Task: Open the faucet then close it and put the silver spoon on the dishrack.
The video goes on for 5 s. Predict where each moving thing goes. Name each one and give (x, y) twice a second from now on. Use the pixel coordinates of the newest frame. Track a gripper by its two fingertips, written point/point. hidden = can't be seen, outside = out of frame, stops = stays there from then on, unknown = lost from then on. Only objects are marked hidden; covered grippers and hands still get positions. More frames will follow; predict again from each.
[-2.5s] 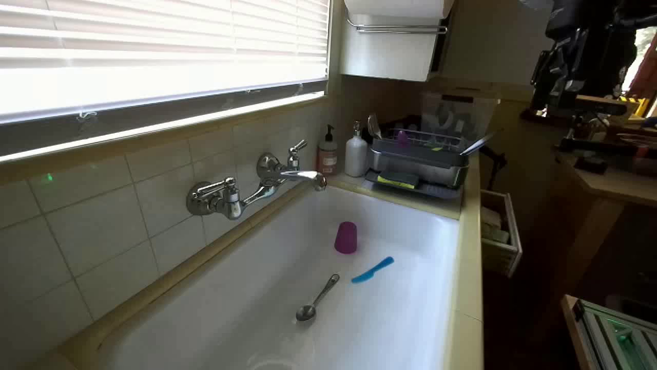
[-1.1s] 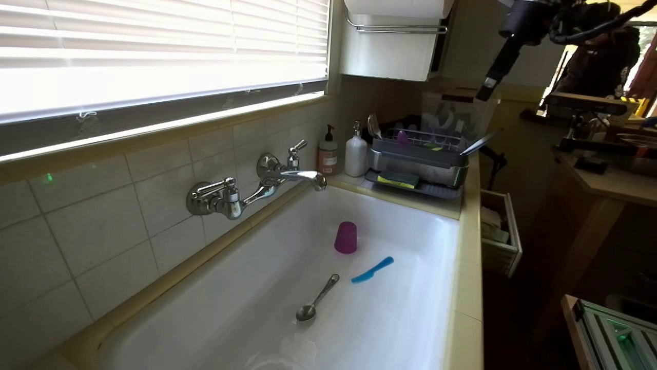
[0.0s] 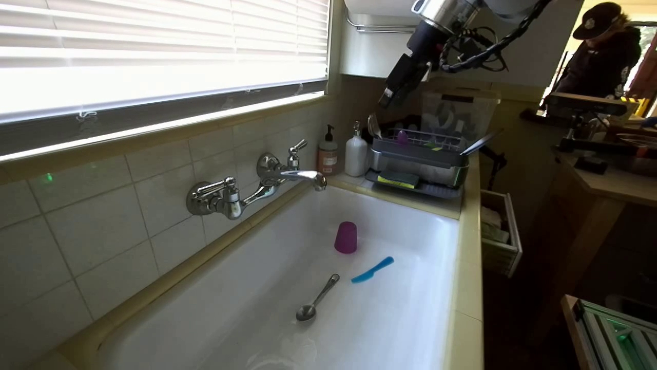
gripper: (395, 105)/(383, 107) (392, 106)/(377, 107) (364, 111)/(347, 114) (339, 120)/(322, 125) (320, 119)/(304, 125) (310, 125)/(294, 132) (313, 129)/(299, 139) (327, 135)/(315, 146) (315, 124)/(300, 132) (308, 118)/(293, 125) (310, 127)/(295, 135)

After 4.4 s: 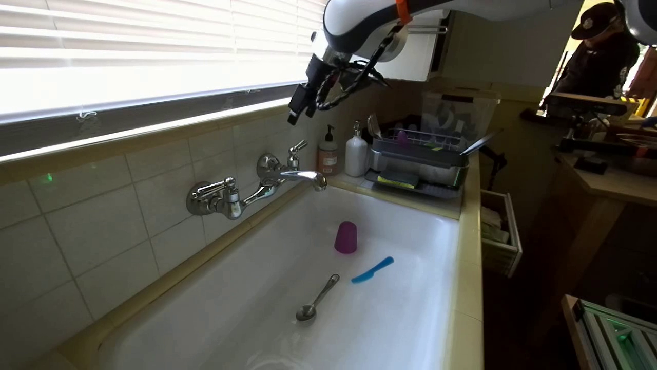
gripper: (308, 116)/(293, 124) (309, 125)/(294, 133) (313, 130)/(299, 140) (317, 131)/(303, 141) (322, 132)/(307, 141) (323, 131)/(308, 141) (340, 132)/(328, 143) (341, 136)/(330, 146) (337, 144)/(325, 153) (332, 145)/(319, 154) (324, 144)/(309, 153)

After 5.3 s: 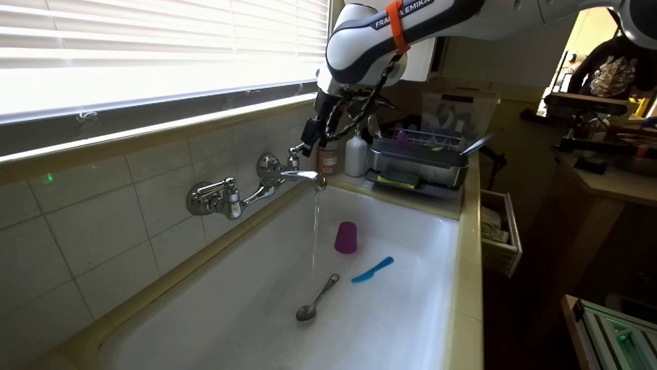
gripper: (322, 147)/(307, 156) (320, 149)/(304, 157) (323, 145)/(306, 153) (354, 128)/(339, 134) (376, 133)/(363, 139) (377, 140)/(360, 145) (373, 177)/(346, 179) (369, 191)/(344, 193) (369, 193)/(343, 195) (368, 215)/(338, 213) (367, 232)/(335, 227)

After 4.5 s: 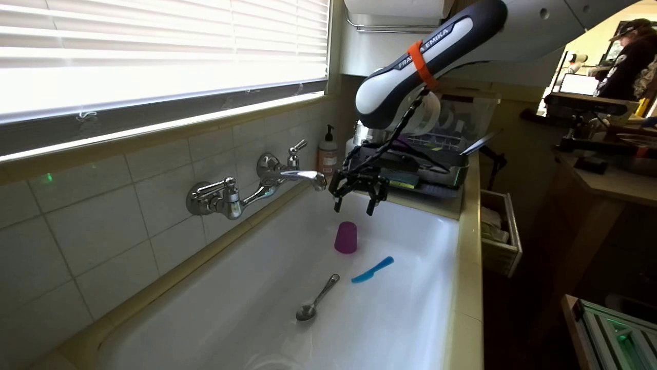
gripper: (368, 214)/(339, 212) (366, 231)/(335, 226) (368, 250)/(337, 246) (368, 248)/(337, 244) (366, 259)/(334, 256) (362, 272)/(330, 268) (351, 280)/(319, 275) (342, 288)/(311, 283) (334, 294)/(309, 290) (323, 295)/(316, 294) (320, 294)/(317, 293)

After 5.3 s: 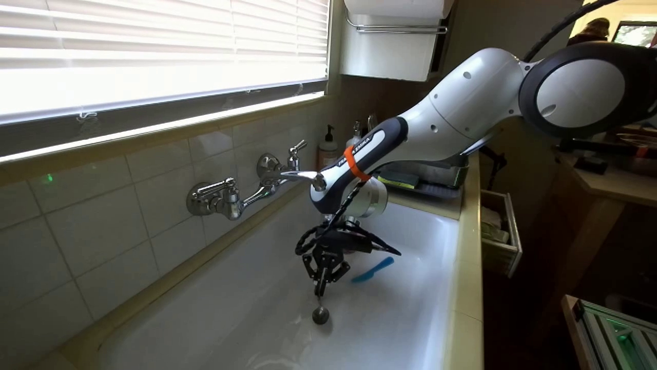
silver spoon: (320, 300) (318, 285) (317, 282) (317, 282) (317, 282) (317, 282) (317, 282) (317, 282) (317, 283) (319, 279) (326, 264)
gripper: (321, 295)/(318, 294) (319, 278)/(315, 278) (323, 259)/(319, 259) (327, 257)/(320, 257) (338, 260)/(314, 262) (336, 279)/(308, 283) (325, 279)/(303, 282) (317, 279)/(310, 280) (314, 278)/(312, 279) (316, 276)/(314, 276) (322, 259)/(320, 260)

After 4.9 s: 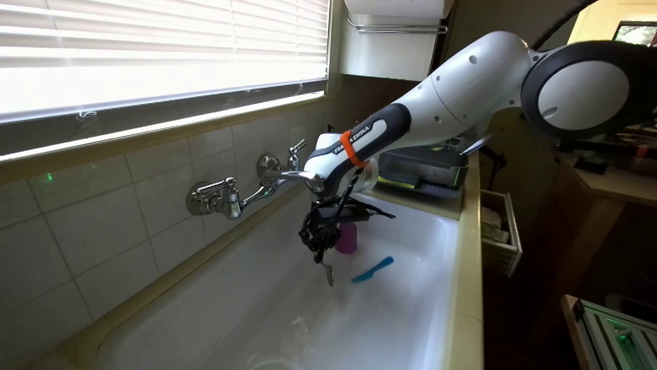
silver spoon: (323, 265) (341, 257) (371, 246) (397, 227) (409, 200) (418, 182) (430, 167) (439, 156) (442, 150) (446, 143) (448, 136)
gripper: (320, 262)/(318, 262) (336, 252)/(334, 252) (364, 243)/(363, 243) (393, 222)/(392, 222) (408, 193)/(406, 193) (419, 173)/(417, 173) (433, 157)/(431, 157) (444, 145)/(442, 145) (443, 145)/(441, 145) (449, 132)/(447, 132) (453, 117)/(451, 117)

